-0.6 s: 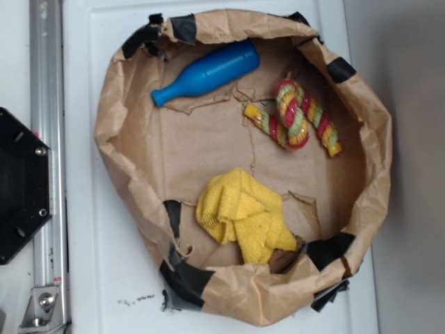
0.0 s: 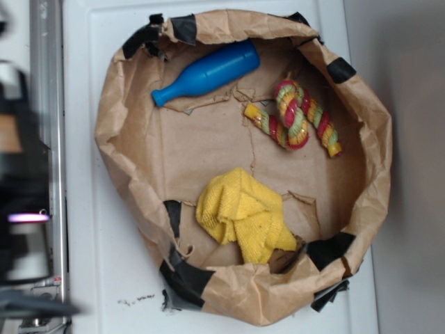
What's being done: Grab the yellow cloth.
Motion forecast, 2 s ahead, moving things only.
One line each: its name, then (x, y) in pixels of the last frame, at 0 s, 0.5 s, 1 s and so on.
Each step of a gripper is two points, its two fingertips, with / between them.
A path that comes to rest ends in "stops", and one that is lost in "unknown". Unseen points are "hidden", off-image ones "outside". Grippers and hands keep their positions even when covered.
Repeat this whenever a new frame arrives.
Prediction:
yellow cloth: (243, 214) (242, 215) (238, 218) (239, 209) (244, 191)
robot's right gripper: (36, 123)/(47, 230) (241, 127)/(244, 202) (255, 170)/(259, 232) (232, 192)/(236, 226) (239, 163)/(243, 184)

